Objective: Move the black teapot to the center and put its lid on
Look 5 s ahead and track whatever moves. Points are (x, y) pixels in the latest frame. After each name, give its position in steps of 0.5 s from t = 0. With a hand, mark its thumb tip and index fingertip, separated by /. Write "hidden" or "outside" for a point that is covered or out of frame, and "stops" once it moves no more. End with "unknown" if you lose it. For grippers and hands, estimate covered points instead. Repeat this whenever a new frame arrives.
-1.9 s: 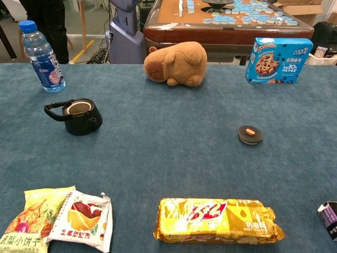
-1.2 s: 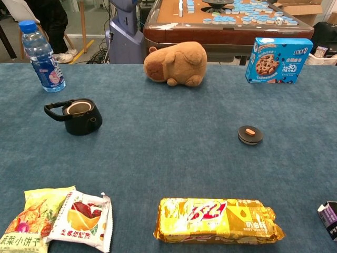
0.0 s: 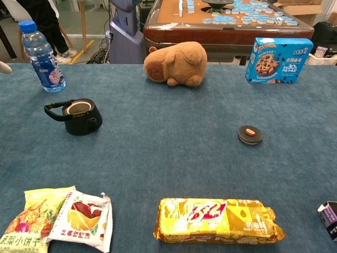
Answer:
black teapot: (79, 116) (79, 116) (79, 116) (79, 116) (79, 116) (79, 117) (78, 117) (73, 118) (67, 120) (64, 123) (63, 124)
left robot hand: (0, 95)/(11, 71) (4, 103)/(36, 85) (20, 109)/(51, 91) (31, 117)/(61, 100) (35, 122)/(63, 106) (32, 122)/(56, 111) (29, 120)/(51, 112) (26, 118)/(45, 114) (26, 119)/(41, 117) (28, 121)/(47, 117) (28, 110)/(54, 100)

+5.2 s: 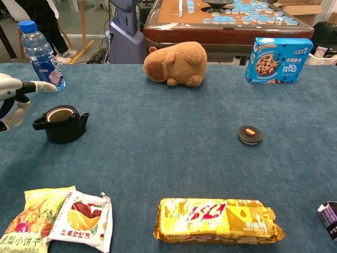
left robot hand: (28, 103)/(55, 90) (24, 98)/(67, 91) (31, 92)/(74, 93) (31, 94)/(68, 99) (25, 96)/(56, 106) (30, 98)/(57, 110) (35, 101)/(59, 114) (37, 103)/(57, 118) (42, 106)/(60, 120) (44, 107)/(60, 121) (45, 107)/(58, 124)

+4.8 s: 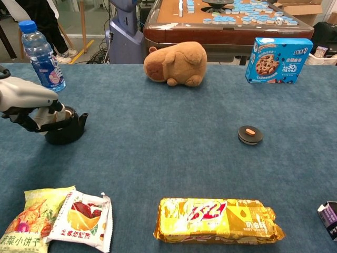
black teapot: (63, 125) (59, 130) (56, 134) (54, 139) (57, 142) (61, 143) (70, 138) (87, 130) (108, 122) (127, 117) (142, 121)
left robot hand: (45, 108)/(60, 122) (45, 106)/(55, 126) (45, 103)/(51, 127) (44, 98)/(47, 126) (46, 94)/(50, 123) (53, 88)/(56, 118) (62, 83)/(65, 113) (77, 74)/(82, 104) (97, 65)/(102, 95) (118, 64)/(123, 91) (135, 68)/(139, 96)

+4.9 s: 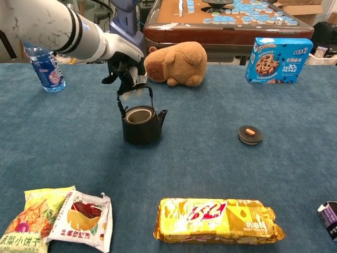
black teapot: (142, 121) (146, 123) (148, 124) (145, 125) stops
left robot hand: (134, 68)/(138, 96) (141, 72)/(144, 100) (144, 75)/(146, 102) (139, 72)/(143, 99) (136, 71)/(143, 98) (134, 70)/(147, 90) (130, 69)/(148, 84) (107, 63)/(128, 73) (69, 57)/(96, 58) (16, 56)/(50, 53) outside

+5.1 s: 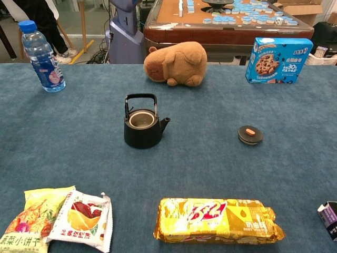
right robot hand: outside outside outside (326, 100)/(306, 72) (286, 116)/(266, 92) (275, 132)/(253, 109) (272, 139)/(250, 115) (268, 143)/(246, 119) (263, 145)/(243, 122) (260, 147)/(246, 126) (257, 147)/(245, 126)

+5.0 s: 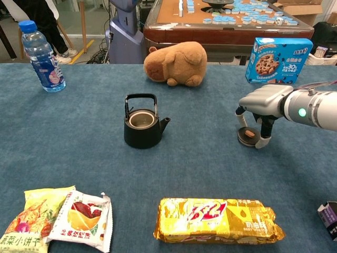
black lid with orange knob: (250, 137) (243, 129) (224, 113) (194, 104) (164, 106) (147, 112) (140, 113) (137, 114) (137, 114) (138, 115) (140, 116)
right robot hand: (257, 147)/(245, 126) (251, 139)/(240, 119) (232, 124)/(220, 103) (202, 114)/(191, 94) (172, 117)/(161, 96) (154, 123)/(145, 101) (147, 124)/(140, 102) (143, 125)/(136, 104) (144, 125)/(136, 104) (146, 125)/(137, 104) (147, 124)/(138, 103)

